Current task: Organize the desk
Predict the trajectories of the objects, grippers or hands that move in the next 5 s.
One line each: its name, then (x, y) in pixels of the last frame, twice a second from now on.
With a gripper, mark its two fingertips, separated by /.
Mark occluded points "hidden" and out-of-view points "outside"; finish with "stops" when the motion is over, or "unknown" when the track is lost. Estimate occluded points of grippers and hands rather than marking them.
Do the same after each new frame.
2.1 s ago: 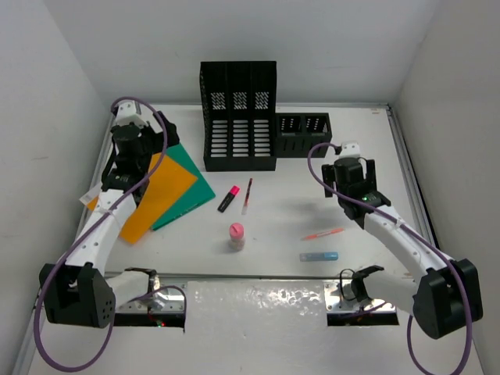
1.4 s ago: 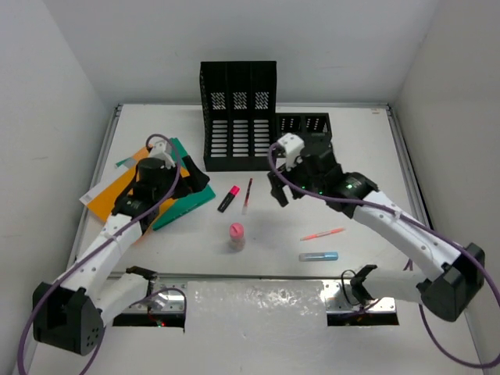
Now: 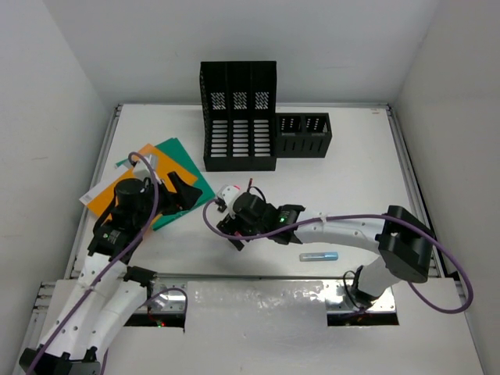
pink-capped bottle: (237, 237) (237, 237) hidden hidden hidden hidden hidden hidden hidden hidden (318, 126)
robot's left gripper: (180, 194)/(200, 191) (178, 196)/(199, 192) (177, 196)/(197, 192) (174, 194)/(194, 189) (172, 195)/(197, 187) (168, 193)/(194, 186) (167, 194)/(193, 185) (167, 193)/(193, 185) (167, 192)/(192, 183) (167, 193)/(192, 183) (161, 199)/(187, 187)
robot's right gripper: (230, 238)/(244, 219) (231, 236)/(238, 227) (235, 199)/(243, 189) (292, 117)/(304, 111) (319, 104)/(331, 101) (311, 104)/(323, 103) (310, 111)/(321, 111) (313, 117)/(324, 118) (311, 107)/(333, 107) (281, 124)/(302, 118) (249, 187)/(264, 185)

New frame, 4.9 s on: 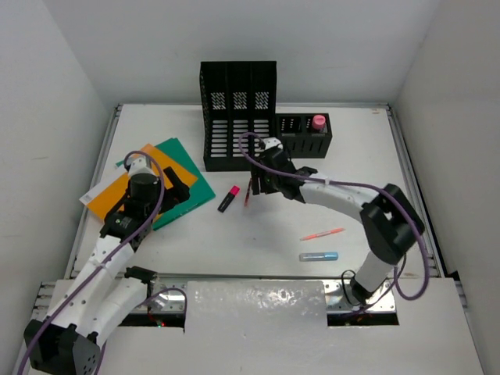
dark red pen: (248, 196) (248, 196) (248, 196) (255, 197) (264, 198) hidden (291, 134) (294, 101) hidden hidden hidden
robot's right gripper: (253, 186)/(269, 183) (246, 188)/(257, 188) (248, 194)/(255, 193) (249, 193)/(254, 193) (260, 200)/(260, 200) (274, 172)/(275, 172) (293, 137)/(293, 137) (296, 99)/(296, 99) (289, 100)/(290, 100) (285, 109)/(290, 109) (289, 103)/(302, 102)

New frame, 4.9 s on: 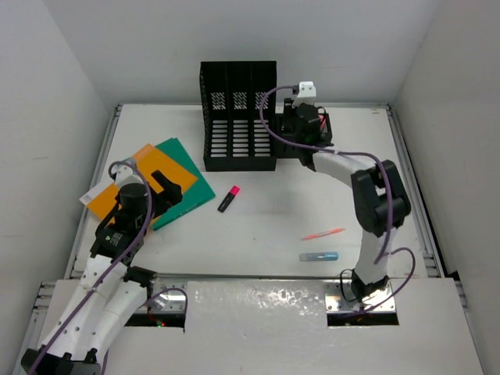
orange pen: (323, 234) (323, 234) (323, 234) (323, 234) (325, 235) (328, 233) (316, 161) (297, 120) hidden hidden (298, 123)
robot's right gripper: (288, 107)/(300, 107) (327, 143)/(340, 146) (344, 217)/(351, 227) (335, 228)/(341, 238) (334, 233)/(337, 238) (335, 230)/(336, 230) (324, 144)/(324, 145) (301, 99)/(301, 99) (293, 88)/(294, 88) (296, 107)/(305, 108) (309, 88)/(332, 91)

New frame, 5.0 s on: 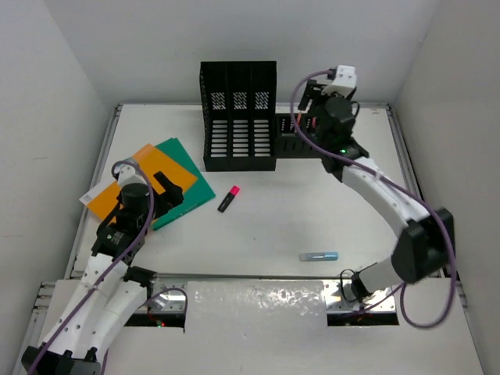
blue highlighter: (319, 256) (319, 256) (319, 256) (319, 256) (319, 256) (317, 243) (316, 162) hidden hidden hidden (290, 127)
robot's left gripper: (154, 202)/(180, 188) (169, 198)/(195, 191) (199, 192)/(222, 193) (237, 208)/(258, 220) (233, 207)/(254, 220) (224, 210)/(246, 222) (219, 208)/(243, 218) (215, 206)/(240, 213) (209, 211)/(234, 217) (208, 211)/(234, 217) (207, 204)/(233, 210)
robot's right gripper: (309, 88)/(332, 91) (317, 204)/(335, 204) (323, 245)/(342, 248) (324, 249)/(338, 262) (325, 245)/(334, 258) (326, 246)/(327, 247) (318, 136)/(321, 136) (291, 107)/(294, 106) (290, 95)/(293, 95) (286, 105)/(299, 104) (307, 86)/(329, 88)

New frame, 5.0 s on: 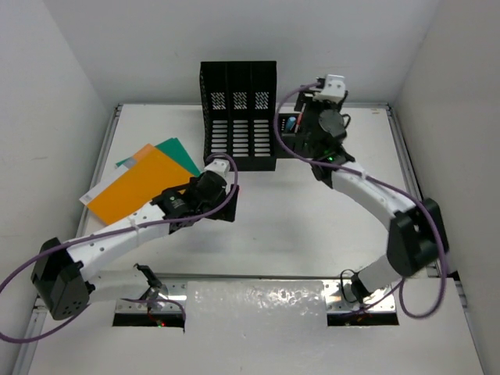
black highlighter with pink cap: (228, 198) (228, 198) (228, 198) (240, 203) (265, 191) (289, 132) (288, 116) (296, 116) (299, 112) (297, 114) (297, 130)
robot's left gripper: (207, 204)/(233, 210) (221, 184)/(244, 193) (225, 187)/(241, 194) (234, 195)/(239, 197) (273, 181)/(278, 185) (293, 127)/(299, 131) (287, 106)/(293, 109) (298, 111)/(303, 114) (301, 102)/(306, 104) (294, 102)/(300, 104) (287, 106)/(311, 115)
robot's right gripper: (307, 86)/(329, 89) (324, 142)/(346, 143) (347, 151)/(370, 155) (350, 153)/(373, 157) (354, 156)/(377, 161) (350, 156)/(373, 161) (350, 162)/(373, 166) (348, 167)/(370, 170) stops

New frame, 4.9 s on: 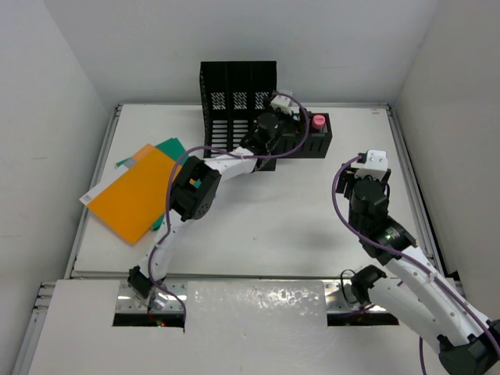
orange folder: (140, 193) (140, 193) (140, 193) (140, 193) (140, 193) (144, 195) (153, 198) (162, 200) (168, 202) (171, 203) (174, 202)
green folder: (166, 183) (166, 183) (166, 183) (166, 183) (166, 183) (166, 183) (166, 183) (168, 183) (172, 184) stops
robot's left gripper: (284, 103)/(309, 112) (291, 81)/(313, 93) (194, 108)/(196, 108) (111, 152)/(122, 146) (101, 168)/(118, 158) (106, 183)/(122, 173) (120, 188)/(131, 180) (130, 189)/(139, 181) (139, 189)/(148, 182) (142, 190)/(152, 183) (145, 188)/(155, 182)
robot's right gripper: (347, 171)/(370, 173) (342, 170)/(365, 172) (310, 171)/(321, 169) (291, 171)/(300, 167) (299, 174)/(309, 171) (307, 174)/(317, 171) (304, 171)/(313, 168) (257, 169)/(260, 167) (217, 197)/(218, 197) (219, 205)/(220, 205) (212, 208)/(214, 208)

